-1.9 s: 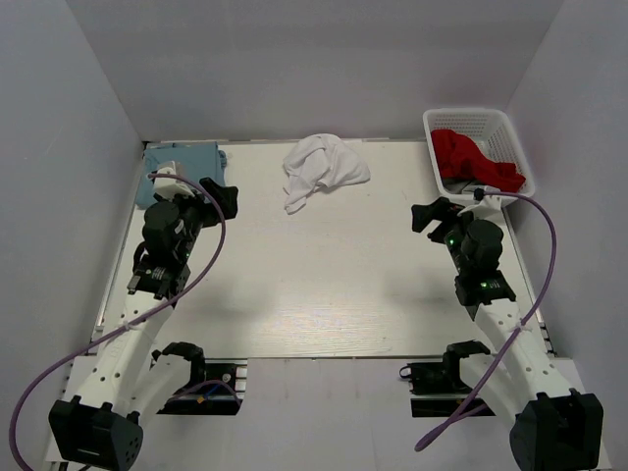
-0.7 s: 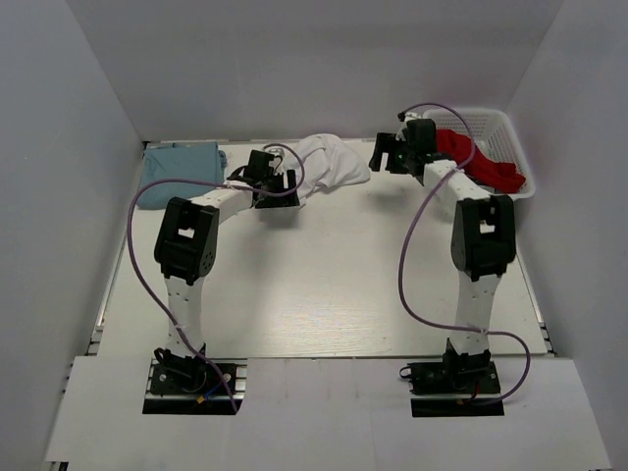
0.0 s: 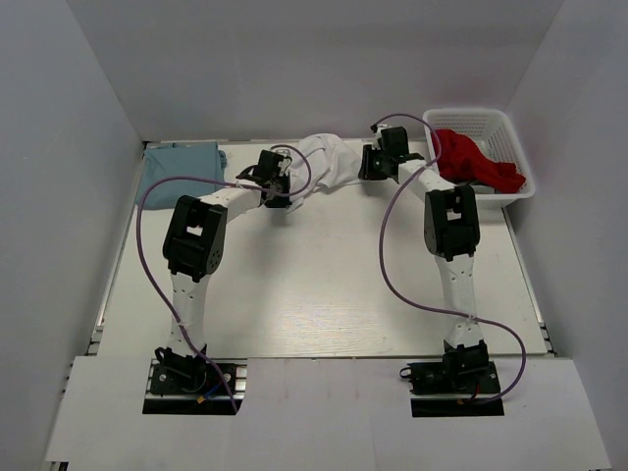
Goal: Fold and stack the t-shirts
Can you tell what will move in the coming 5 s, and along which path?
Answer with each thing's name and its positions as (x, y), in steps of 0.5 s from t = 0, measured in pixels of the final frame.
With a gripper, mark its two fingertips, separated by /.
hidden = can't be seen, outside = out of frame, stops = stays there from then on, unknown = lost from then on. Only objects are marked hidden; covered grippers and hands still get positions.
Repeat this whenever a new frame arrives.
white t-shirt: (322, 168) (329, 177) (332, 197) (340, 223) (341, 230) (330, 153) (335, 198) (346, 236) stops
robot's left gripper: (287, 205)/(287, 205) (273, 178)/(273, 178) (212, 147)/(212, 147) (131, 165)/(131, 165) (197, 132)/(197, 132) (227, 86)/(227, 86) (219, 218)/(220, 218) (212, 260)/(239, 242) (260, 265)/(286, 254) stops
robot's right gripper: (360, 176)/(367, 175) (372, 177)/(372, 177) (426, 151)/(426, 151) (483, 153)/(483, 153) (427, 140)/(427, 140) (400, 94)/(400, 94) (394, 219)/(395, 219) (402, 238)/(432, 246) (371, 258)/(399, 257) (358, 267)/(377, 264) (381, 261)/(381, 261)

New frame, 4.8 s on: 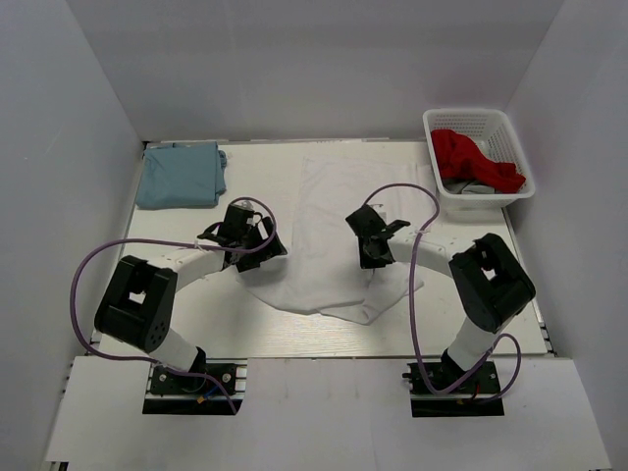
white t-shirt: (348, 238) (347, 238) (343, 235) (330, 222) (326, 221) (327, 229) (326, 228) (328, 230) (331, 234) stops
robot's left gripper: (259, 264)/(284, 252) (253, 262)/(278, 249) (250, 251)/(277, 239) (239, 219)/(265, 208) (237, 215)/(264, 206) (235, 210)/(262, 201) (247, 208)/(274, 200) (282, 230)/(306, 223) (279, 224)/(303, 215) (274, 224)/(299, 217) (285, 272)/(308, 266)
robot's right gripper: (371, 264)/(371, 264) (402, 285)/(402, 285) (396, 310)/(422, 319) (355, 266)/(384, 263) (325, 268)/(349, 260) (348, 328)/(371, 321) (331, 267)/(359, 262) (341, 301)/(368, 300) (368, 324)/(395, 329) (349, 273)/(378, 274) (362, 219)/(391, 224)

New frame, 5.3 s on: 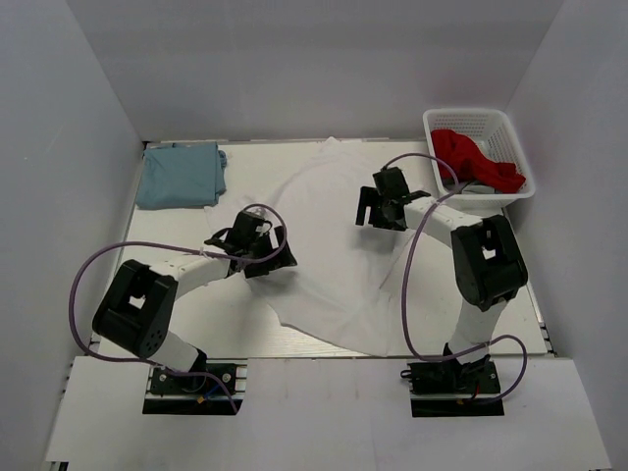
white t-shirt: (326, 240) (306, 245) (322, 251) (329, 254) (329, 254) (328, 253) (328, 252) (328, 251) (324, 236) (321, 227) (321, 226)
robot's left gripper: (268, 271)/(294, 263) (245, 243)/(272, 234) (231, 240)/(260, 230) (220, 256)/(241, 244) (237, 243)/(240, 241) (230, 249)/(230, 249) (215, 240)/(239, 222) (252, 214)/(277, 202) (264, 178)/(287, 168) (272, 160)/(294, 152) (248, 237)/(275, 229)
robot's right gripper: (360, 222)/(387, 226) (367, 241)/(394, 249) (392, 255)/(421, 266) (359, 209)/(387, 213) (347, 203)/(373, 206) (361, 197)/(385, 205) (358, 196)/(383, 202) (381, 238)/(408, 246) (378, 251)/(405, 258) (375, 244)/(401, 251) (396, 244)/(422, 257)

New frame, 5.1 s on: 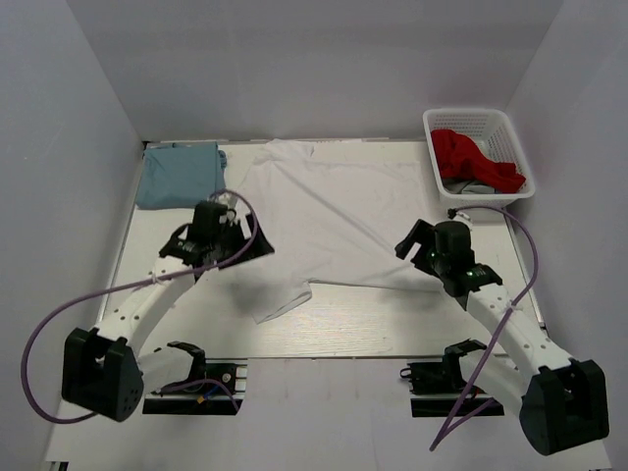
white t-shirt: (321, 226) (321, 226) (321, 226) (321, 226) (321, 229) (320, 233) (323, 223) (325, 210) stops
robot's left gripper: (246, 258)/(273, 249) (247, 330)/(270, 317) (261, 319)/(264, 317) (258, 316)/(258, 316) (255, 324)/(255, 324) (267, 308)/(267, 308) (270, 245)/(270, 245) (261, 204)/(261, 204) (245, 188)/(268, 175) (240, 209)/(266, 195) (243, 246)/(268, 231)
robot's right gripper: (398, 247)/(423, 260) (407, 262)/(433, 277) (418, 271)/(443, 289) (424, 279)/(444, 294) (431, 293)/(431, 293) (427, 295)/(427, 295) (424, 253)/(424, 253) (424, 222)/(424, 222) (417, 206)/(427, 211) (400, 211)/(426, 223) (397, 237)/(422, 249)

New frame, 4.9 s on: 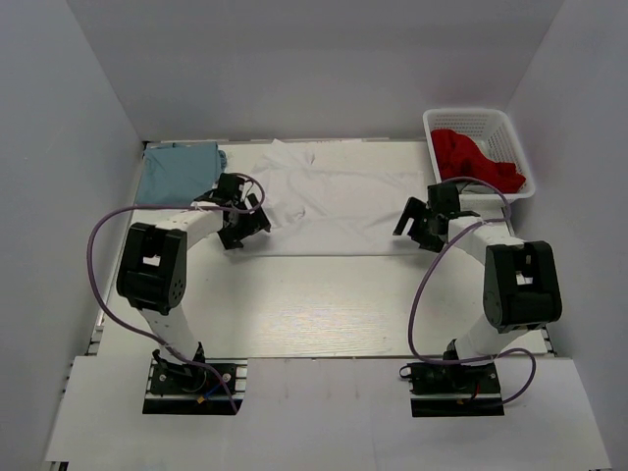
white t-shirt: (322, 207) (317, 227) (314, 246) (313, 255) (313, 255) (313, 255) (313, 255) (313, 255) (315, 266) (316, 273) (316, 274)
robot's left gripper: (243, 245)/(268, 231) (232, 277)/(257, 261) (222, 255)/(248, 237) (243, 181)/(268, 169) (256, 180)/(266, 177) (259, 181)/(259, 181) (257, 187)/(257, 187) (252, 193)/(252, 193) (247, 217)/(247, 217) (236, 240)/(236, 240) (234, 258)/(234, 258)
robot's right gripper: (396, 233)/(421, 245) (396, 261)/(421, 273) (395, 252)/(423, 262) (398, 202)/(425, 213) (397, 196)/(423, 207) (398, 199)/(421, 210) (405, 204)/(410, 207) (409, 210)/(409, 210) (415, 220)/(415, 220) (422, 226)/(422, 226) (421, 231)/(421, 231)

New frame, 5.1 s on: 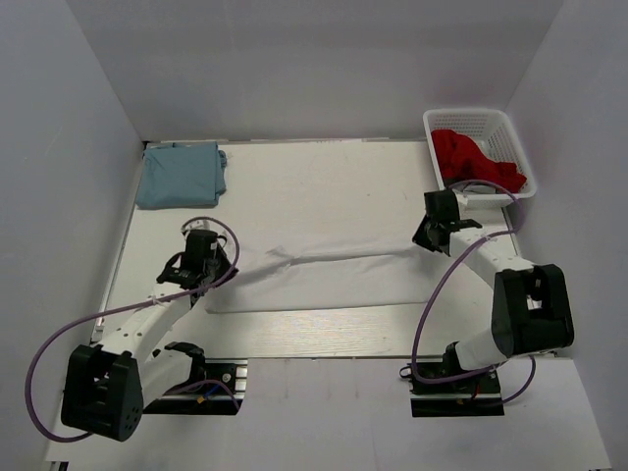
white t-shirt: (316, 274) (316, 274) (316, 275) (315, 277) (314, 277) (312, 270) (321, 241) (319, 235) stops
robot's left gripper: (235, 270)/(235, 270) (236, 260)/(260, 245) (294, 261)/(315, 253) (291, 274)/(315, 267) (260, 252)/(288, 240) (251, 265)/(277, 250) (296, 179)/(318, 168) (325, 172)/(342, 161) (301, 161)/(322, 149) (281, 163)/(307, 154) (262, 295)/(288, 287)
robot's right gripper: (421, 240)/(422, 241) (413, 240)/(440, 253) (390, 237)/(416, 248) (385, 250)/(410, 261) (395, 231)/(421, 240) (377, 250)/(402, 257) (338, 299)/(360, 296) (308, 327)/(325, 313) (315, 315)/(334, 299) (331, 312)/(356, 303) (340, 312)/(367, 309)

